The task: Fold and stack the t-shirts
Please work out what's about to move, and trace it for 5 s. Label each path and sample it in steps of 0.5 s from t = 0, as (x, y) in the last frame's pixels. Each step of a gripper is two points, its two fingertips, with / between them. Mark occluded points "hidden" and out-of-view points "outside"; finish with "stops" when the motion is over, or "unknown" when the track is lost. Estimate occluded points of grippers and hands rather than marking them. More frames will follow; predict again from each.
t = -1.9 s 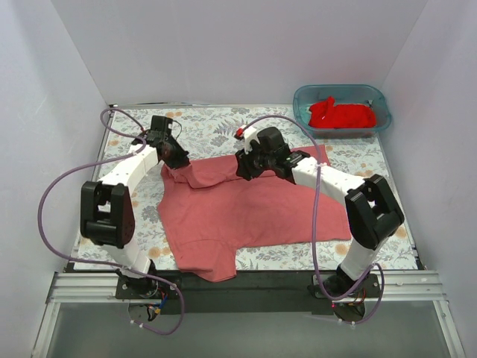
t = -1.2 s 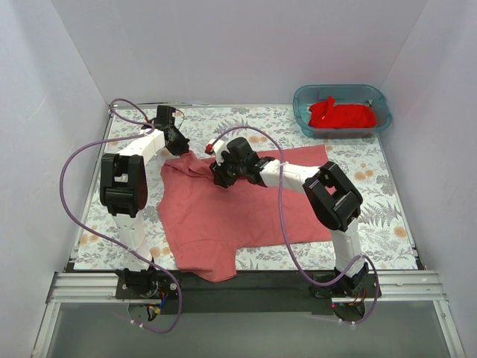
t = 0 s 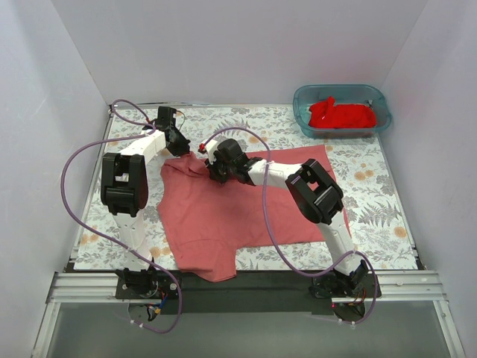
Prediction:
robot's left gripper: (187, 152)/(188, 151) (184, 155)/(185, 154) (180, 183)/(181, 182) (179, 206)/(181, 205) (169, 201)/(176, 194) (160, 176)/(167, 167) (162, 169)/(166, 165) (159, 168)/(160, 167) (161, 158)/(162, 157) (155, 147)/(165, 137) (172, 186)/(184, 176)
robot's right gripper: (210, 177)/(210, 177) (215, 181)/(215, 181) (225, 193)/(225, 193) (229, 197)/(229, 197) (234, 199)/(239, 191) (300, 155)/(307, 155) (309, 160)/(314, 162) (321, 163)/(325, 166) (323, 162)/(328, 165) (314, 155)/(320, 157) (316, 165)/(322, 169)

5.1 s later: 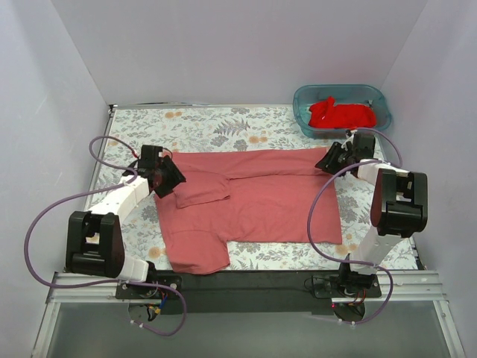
robot's left gripper: (173, 190)/(185, 180) (178, 200)/(189, 189) (177, 204)/(188, 195) (180, 202)/(188, 195) (180, 205)/(189, 197) (183, 204)/(185, 202) (183, 207)/(184, 206) (181, 207)/(185, 204) (175, 180)/(184, 171) (178, 173)/(185, 166) (173, 170)/(181, 161)
robot's right gripper: (316, 165)/(322, 168) (279, 175)/(284, 177) (237, 189)/(243, 192) (227, 191)/(233, 194) (226, 192)/(229, 193) (226, 192)/(226, 192) (227, 191)/(227, 191) (230, 194)/(230, 194) (267, 164)/(270, 165) (312, 166)/(314, 168) (324, 167)/(326, 169)

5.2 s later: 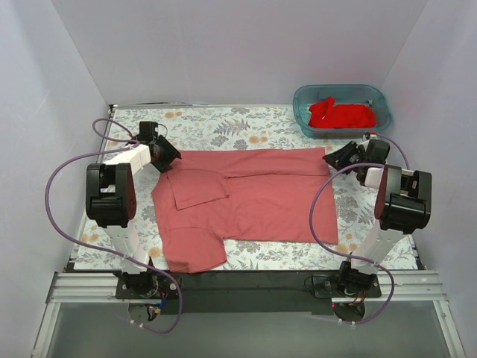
robot's left gripper: (172, 167)/(180, 158) (170, 161)/(177, 153) (172, 156)/(178, 148) (167, 153)/(179, 140) (153, 178)/(168, 163) (154, 218)/(166, 207) (155, 229)/(165, 219) (157, 225)/(160, 222) stops
robot's right gripper: (324, 157)/(326, 159) (318, 151)/(320, 154) (326, 146)/(328, 149) (330, 147)/(333, 151) (303, 176)/(313, 178) (300, 209)/(310, 209) (298, 214)/(309, 214) (300, 216)/(312, 216) (319, 224)/(336, 229) (322, 236)/(334, 242) (323, 236)/(334, 242)

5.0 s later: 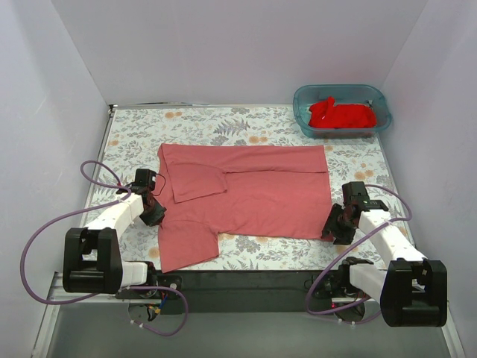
salmon pink t-shirt: (238, 198) (238, 198) (238, 194) (238, 185) (239, 180) stops
robot's left gripper: (158, 223)/(160, 221) (158, 222)/(160, 221) (157, 211)/(159, 209) (158, 195)/(159, 193) (157, 187)/(158, 186) (159, 183)/(160, 182) (159, 185)/(163, 181) (153, 184)/(166, 171) (168, 211)/(183, 202) (174, 222)/(184, 217) (177, 217)/(178, 216)
robot's right gripper: (323, 236)/(334, 242) (328, 237)/(328, 237) (330, 218)/(330, 218) (330, 203)/(330, 203) (331, 186)/(331, 186) (332, 185)/(332, 185) (329, 185)/(329, 185) (316, 173)/(333, 178) (283, 199)/(300, 199) (281, 209)/(297, 207) (281, 212)/(297, 210)

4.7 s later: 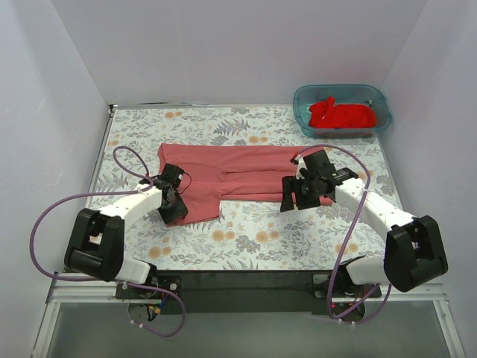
robot's left gripper: (175, 222)/(183, 218) (178, 207)/(179, 206) (188, 158)/(189, 158) (192, 143)/(193, 142) (187, 143)/(196, 139) (170, 153)/(181, 145) (165, 189)/(176, 180) (155, 199)/(164, 187) (154, 197)/(159, 189) (152, 209)/(153, 208) (144, 211)/(150, 201)
robot's right gripper: (281, 210)/(297, 208) (282, 212)/(297, 210) (283, 208)/(298, 205) (280, 204)/(294, 201) (278, 194)/(288, 192) (274, 189)/(279, 188) (288, 163)/(296, 163) (311, 183)/(320, 189) (317, 190)/(323, 198) (327, 193)/(330, 202) (315, 186)/(324, 192)

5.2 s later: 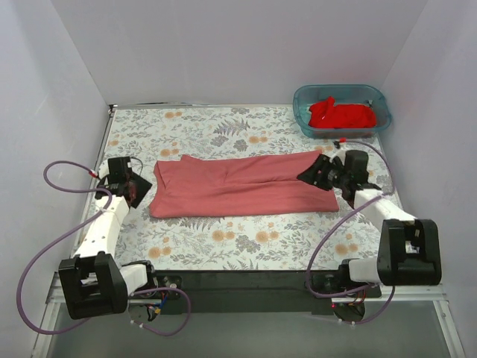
robot's left gripper: (142, 198)/(148, 188) (165, 161)/(172, 154) (176, 155)/(183, 150) (180, 157)/(188, 152) (184, 155)/(187, 153) (185, 154)/(186, 153) (183, 152)/(184, 151) (180, 152)/(181, 151) (178, 153)/(179, 152) stops
robot's right gripper: (297, 176)/(306, 179) (241, 161)/(246, 162) (228, 169)/(233, 170) (222, 170)/(225, 171) (223, 171)/(223, 171) (223, 171)/(223, 171) (223, 169)/(223, 169) (221, 164)/(221, 164) stops

